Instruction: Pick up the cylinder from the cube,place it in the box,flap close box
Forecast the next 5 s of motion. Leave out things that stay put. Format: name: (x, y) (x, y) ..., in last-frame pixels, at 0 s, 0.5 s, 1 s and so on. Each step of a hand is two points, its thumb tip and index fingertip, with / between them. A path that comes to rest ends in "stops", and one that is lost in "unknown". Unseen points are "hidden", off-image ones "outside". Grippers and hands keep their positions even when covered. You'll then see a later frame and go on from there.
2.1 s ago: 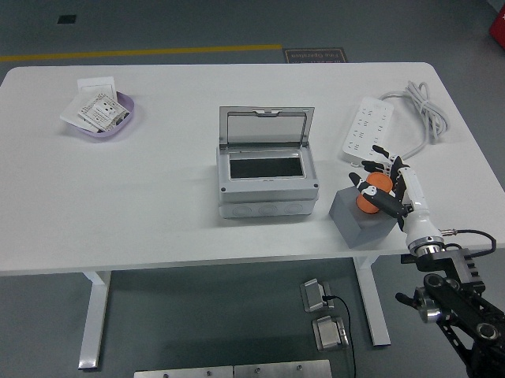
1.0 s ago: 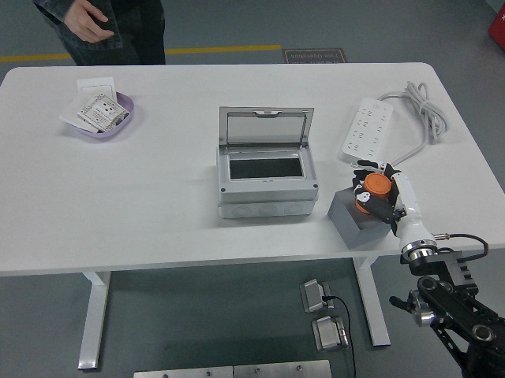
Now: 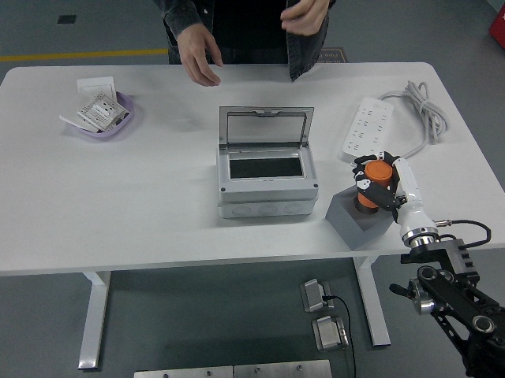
orange cylinder: (374, 184) (357, 166) (315, 146) (279, 144) (265, 155) (263, 155) (264, 153) (267, 161) (271, 167) (274, 166) (276, 165)
white and black robot hand: (357, 175)/(354, 161) (338, 166)/(333, 150) (294, 152)/(288, 136) (258, 151)/(250, 140) (244, 164)/(236, 154) (243, 165)/(234, 156) (241, 163)/(232, 149) (233, 169)/(230, 144) (226, 165)/(235, 137) (236, 127)/(248, 97) (240, 95)/(253, 68)
human hand on the left: (221, 65)/(219, 82) (245, 106)/(250, 131) (246, 106)/(246, 130) (247, 104)/(243, 128) (247, 104)/(242, 131) (247, 104)/(242, 130) (247, 104)/(242, 130) (247, 104)/(242, 131) (248, 104)/(242, 136) (246, 104)/(241, 140) (245, 105)/(242, 141)
human hand on the right: (282, 17)/(283, 26) (260, 109)/(268, 137) (261, 99)/(268, 138) (261, 97)/(268, 136) (261, 97)/(269, 135) (261, 97)/(269, 135) (261, 97)/(270, 135) (262, 97)/(270, 135) (262, 96)/(270, 135) (295, 134)/(309, 155) (325, 149)/(330, 163)

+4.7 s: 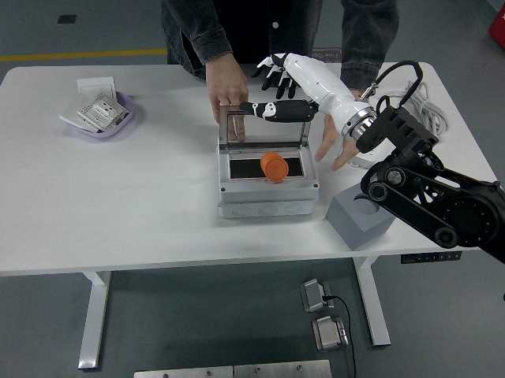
orange cylinder: (274, 166) (277, 165) (271, 167) (264, 170) (252, 173) stops
transparent hinged box lid: (266, 127) (266, 127) (266, 127) (266, 127) (266, 127) (265, 129) (265, 135) (265, 138) (265, 138) (266, 139) (267, 145)
white and black robot hand: (240, 106)/(252, 76) (241, 88)/(254, 62) (248, 93)/(265, 78) (253, 98)/(272, 92) (247, 107)/(266, 101) (244, 123)/(263, 115) (240, 130)/(258, 119) (242, 129)/(260, 116) (258, 132)/(275, 119) (268, 145)/(282, 125) (272, 157)/(284, 135)
human hand on the right: (317, 160)/(334, 169) (331, 142)/(327, 160) (285, 153)/(287, 170) (268, 155)/(272, 172) (326, 126)/(331, 147) (265, 107)/(277, 136) (266, 104)/(277, 136) (267, 102)/(277, 136) stops

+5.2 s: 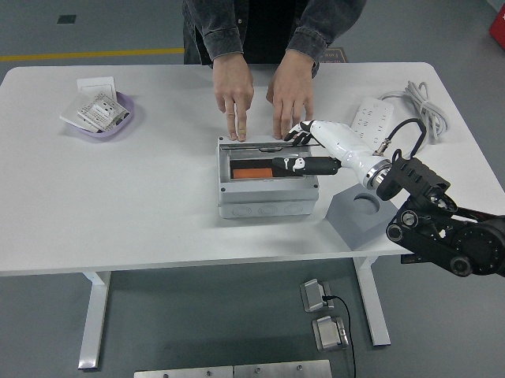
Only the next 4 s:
transparent hinged box lid: (267, 147) (268, 161) stops
white and black robot hand: (273, 161)/(285, 139) (282, 157)/(294, 136) (330, 128)/(344, 112) (391, 107)/(390, 102) (430, 92)/(415, 94) (409, 108)/(422, 90) (399, 118)/(416, 92) (396, 119)/(412, 96) (392, 120)/(407, 99)
human hand on the left: (249, 108)/(242, 141) (250, 100)/(241, 111) outside outside outside outside outside outside outside
human hand on the right: (268, 99)/(278, 138) (267, 101)/(278, 138) (170, 70)/(182, 77) outside outside outside outside outside outside

